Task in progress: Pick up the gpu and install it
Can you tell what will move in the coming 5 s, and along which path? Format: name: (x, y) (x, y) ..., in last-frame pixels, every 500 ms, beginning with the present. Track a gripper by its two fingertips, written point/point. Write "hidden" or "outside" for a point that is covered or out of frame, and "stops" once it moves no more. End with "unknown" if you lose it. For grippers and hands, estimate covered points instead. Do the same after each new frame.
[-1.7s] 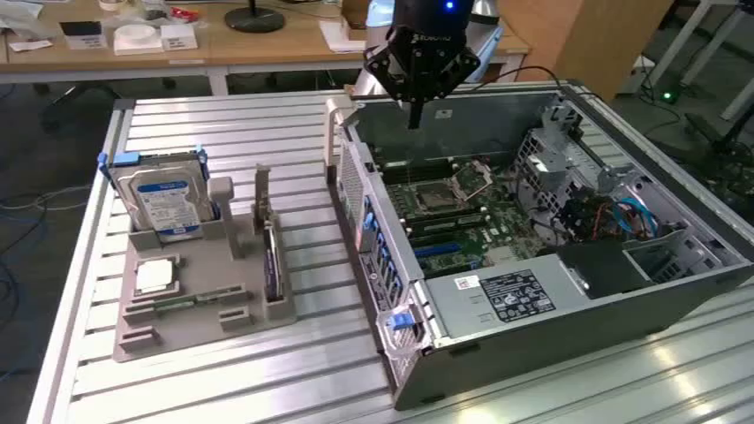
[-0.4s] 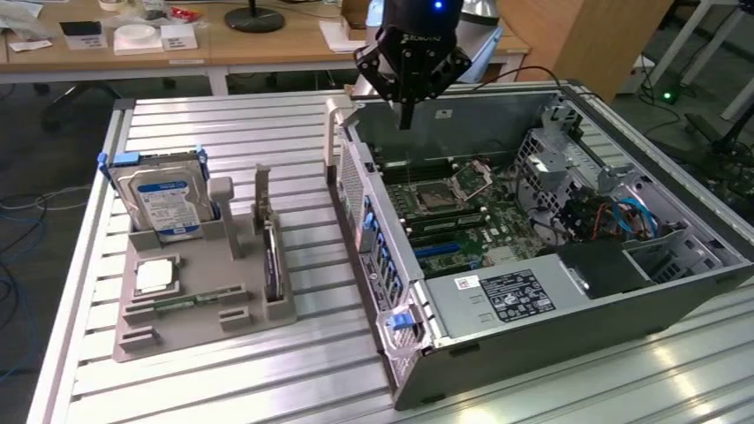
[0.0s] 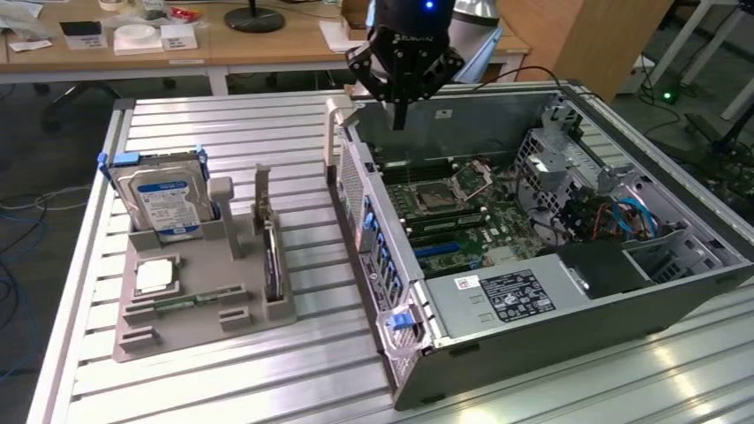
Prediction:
gripper: (394, 127)/(394, 127) (386, 128)/(386, 128) (376, 129)/(375, 129) (366, 130)/(366, 130) (356, 130)/(356, 130) (345, 131)/(344, 131) (334, 132)/(333, 132) (312, 134)/(312, 134) (300, 135)/(300, 135) (290, 136)/(289, 136) (279, 137)/(279, 137)

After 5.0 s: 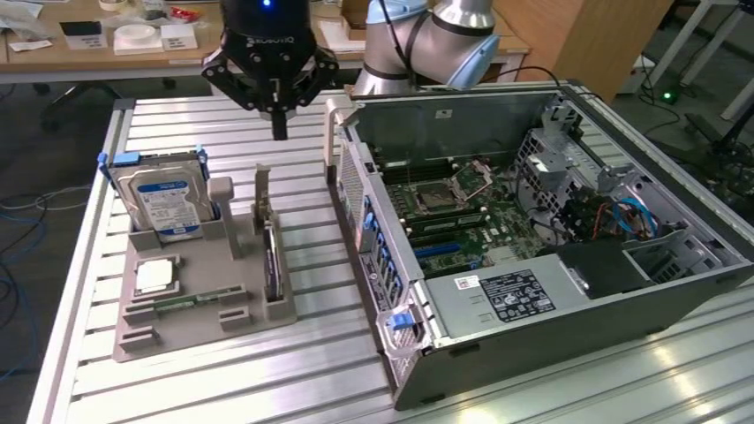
gripper: (279, 137)/(279, 137) (270, 138)/(270, 138) (260, 140)/(259, 140) (251, 141)/(250, 141) (251, 141)/(250, 141) (251, 141)/(250, 141) (251, 140)/(250, 141) (261, 140)/(241, 142) (270, 138)/(230, 142) (273, 141)/(226, 146) (274, 158)/(227, 164)

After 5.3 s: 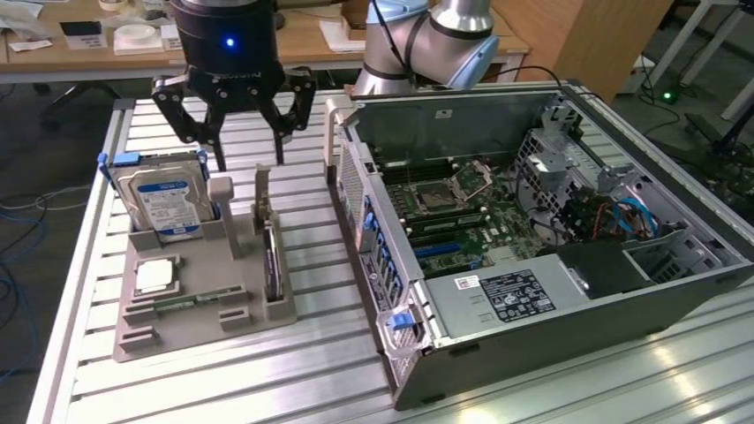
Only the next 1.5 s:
gripper: (275, 162)/(227, 168) (277, 169)/(225, 176) (278, 177)/(225, 185) (278, 184)/(227, 192)

